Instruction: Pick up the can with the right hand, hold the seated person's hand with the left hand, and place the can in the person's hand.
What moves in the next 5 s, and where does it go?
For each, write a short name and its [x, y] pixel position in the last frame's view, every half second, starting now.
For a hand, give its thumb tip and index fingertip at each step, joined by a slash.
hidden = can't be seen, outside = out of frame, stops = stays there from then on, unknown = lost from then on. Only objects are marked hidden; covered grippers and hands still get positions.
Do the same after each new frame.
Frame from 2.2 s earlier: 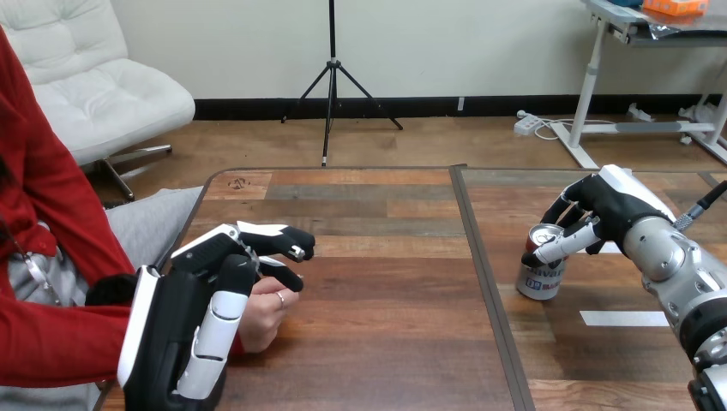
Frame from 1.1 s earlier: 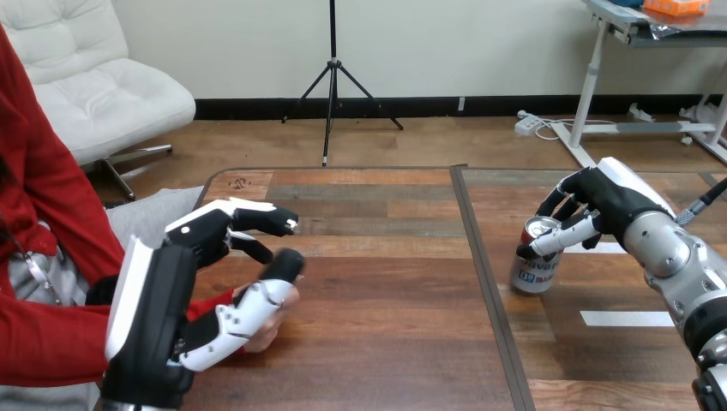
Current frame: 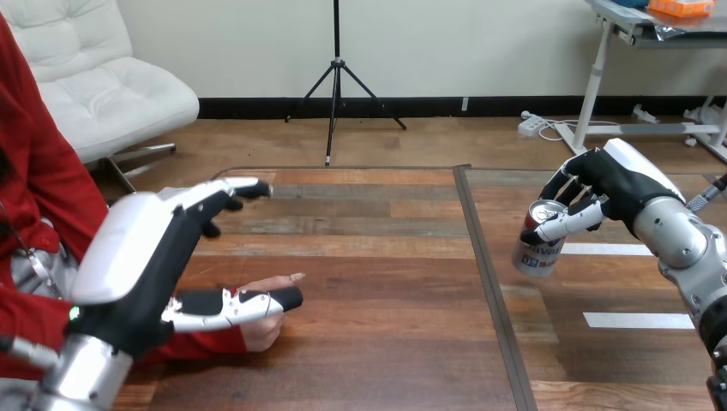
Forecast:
left robot hand: [299, 296]/[268, 190] [296, 295]/[277, 180] [295, 314]/[284, 201] [290, 335]/[281, 230] [290, 333]/[274, 238] [283, 335]/[264, 240] [274, 343]/[256, 246] [267, 354]/[252, 255] [261, 362]/[248, 264] [254, 368]/[244, 273] [246, 367]/[242, 273]
person's hand: [304, 276]/[299, 294] [304, 277]/[298, 295] [304, 278]/[298, 296] [306, 279]/[300, 296] [308, 280]/[301, 297] [308, 281]/[302, 298] [309, 282]/[303, 299] [314, 284]/[306, 301] [320, 291]/[309, 306] [324, 296]/[311, 310] [326, 298]/[313, 312]

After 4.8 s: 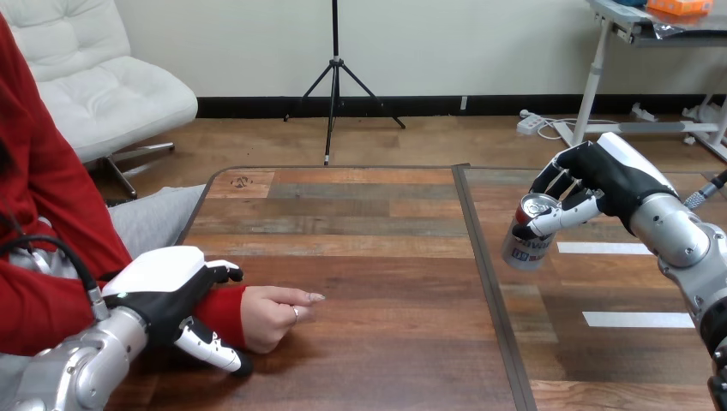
left robot hand: [249, 369]/[241, 276] [242, 363]/[244, 268] [229, 353]/[236, 260] [226, 345]/[228, 264] [221, 340]/[223, 269] [218, 337]/[219, 270] [214, 337]/[214, 273] [214, 338]/[212, 275] [214, 339]/[212, 276] [215, 340]/[211, 277] [219, 344]/[212, 276]
person's hand: [324, 297]/[311, 311] [328, 299]/[316, 313] [331, 304]/[317, 316] [333, 307]/[319, 318] [335, 309]/[320, 320] [335, 307]/[320, 317] [334, 307]/[319, 318] [334, 304]/[320, 316] [334, 301]/[321, 314] [334, 298]/[321, 312] [334, 293]/[324, 308]

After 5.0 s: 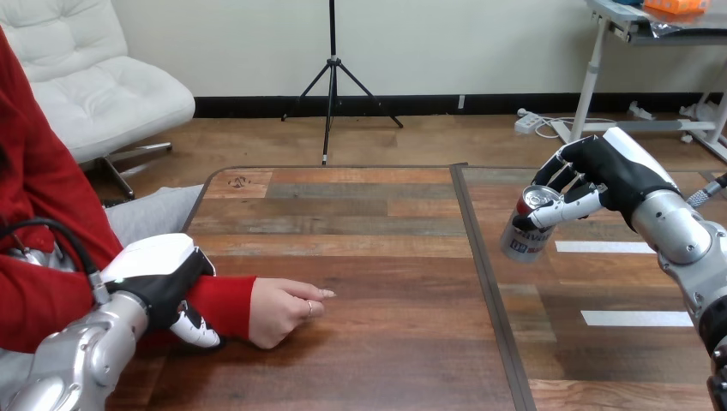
silver and red drink can: [529, 224] [527, 220] [513, 224] [496, 228] [484, 233] [474, 236] [460, 240] [446, 243] [431, 235] [416, 222] [406, 211]
left robot hand: [219, 344]/[212, 276] [222, 349]/[210, 278] [223, 343]/[208, 272] [228, 333]/[211, 264] [231, 326]/[214, 256] [235, 322]/[217, 252] [236, 318]/[219, 249] [239, 318]/[220, 249] [240, 317]/[223, 249] stops
right robot hand: [515, 223]/[532, 184] [511, 219]/[529, 182] [495, 223]/[513, 184] [480, 227]/[498, 188] [468, 232]/[486, 193] [458, 235]/[476, 197] [444, 238]/[461, 200] [429, 242]/[446, 203] [415, 234]/[432, 194] [402, 222]/[418, 181] [393, 213]/[408, 169]
person's hand: [334, 293]/[324, 308] [331, 287]/[324, 304] [331, 278]/[328, 295] [331, 263]/[349, 290] [331, 250]/[362, 287] [332, 246]/[369, 287] [334, 242]/[374, 285] [332, 243]/[374, 288] [332, 244]/[375, 290] [332, 242]/[377, 288] [331, 237]/[378, 283]

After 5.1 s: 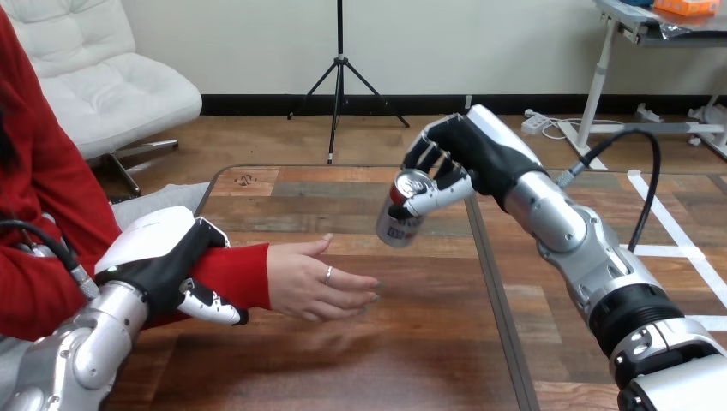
silver and red drink can: [404, 209] [393, 196] [377, 194] [376, 204] [375, 213] [371, 222] [368, 224] [367, 222] [365, 221] [365, 215] [366, 208]
left robot hand: [245, 317]/[227, 249] [251, 310]/[232, 244] [257, 300]/[235, 232] [262, 288]/[240, 220] [268, 277]/[244, 209] [269, 274]/[245, 206] [269, 272]/[245, 205] [269, 271]/[245, 204] [269, 269]/[244, 203] [273, 265]/[248, 198] [277, 260]/[252, 191]
right robot hand: [391, 211]/[406, 167] [379, 201]/[393, 156] [365, 200]/[376, 153] [363, 212]/[374, 165] [361, 224]/[371, 177] [356, 234]/[365, 187] [352, 237]/[361, 190] [349, 235]/[358, 188] [347, 233]/[356, 185] [347, 227]/[356, 179] [348, 219]/[356, 171]
person's hand: [331, 236]/[378, 282] [329, 219]/[384, 265] [329, 194]/[394, 241] [339, 189]/[396, 241] [349, 184]/[399, 241] [353, 203]/[389, 256] [353, 210]/[384, 260] [351, 209]/[383, 256] [349, 209]/[382, 252] [349, 205]/[383, 246] [349, 199]/[385, 239]

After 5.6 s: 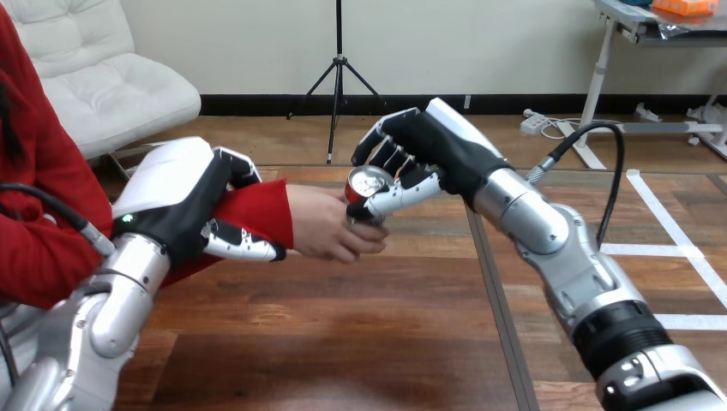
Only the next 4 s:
silver and red drink can: [367, 200] [379, 176] [393, 191] [391, 231] [345, 252] [262, 242] [225, 234] stops
left robot hand: [283, 253]/[257, 183] [312, 232]/[269, 160] [326, 233]/[284, 153] [327, 265]/[288, 177] [333, 296]/[294, 200] [343, 298]/[303, 198] [333, 283]/[297, 182] [304, 264]/[283, 167] [276, 245]/[268, 152]
right robot hand: [349, 210]/[356, 161] [357, 180]/[359, 140] [379, 167]/[366, 139] [407, 185]/[385, 152] [437, 208]/[409, 165] [460, 214]/[424, 173] [480, 218]/[435, 178] [509, 231]/[451, 187] [537, 244]/[466, 195]
person's hand: [350, 193]/[387, 232] [364, 178]/[404, 211] [378, 183]/[417, 219] [382, 207]/[410, 257] [337, 229]/[364, 277] [245, 235]/[287, 264] [205, 233]/[248, 258] stops

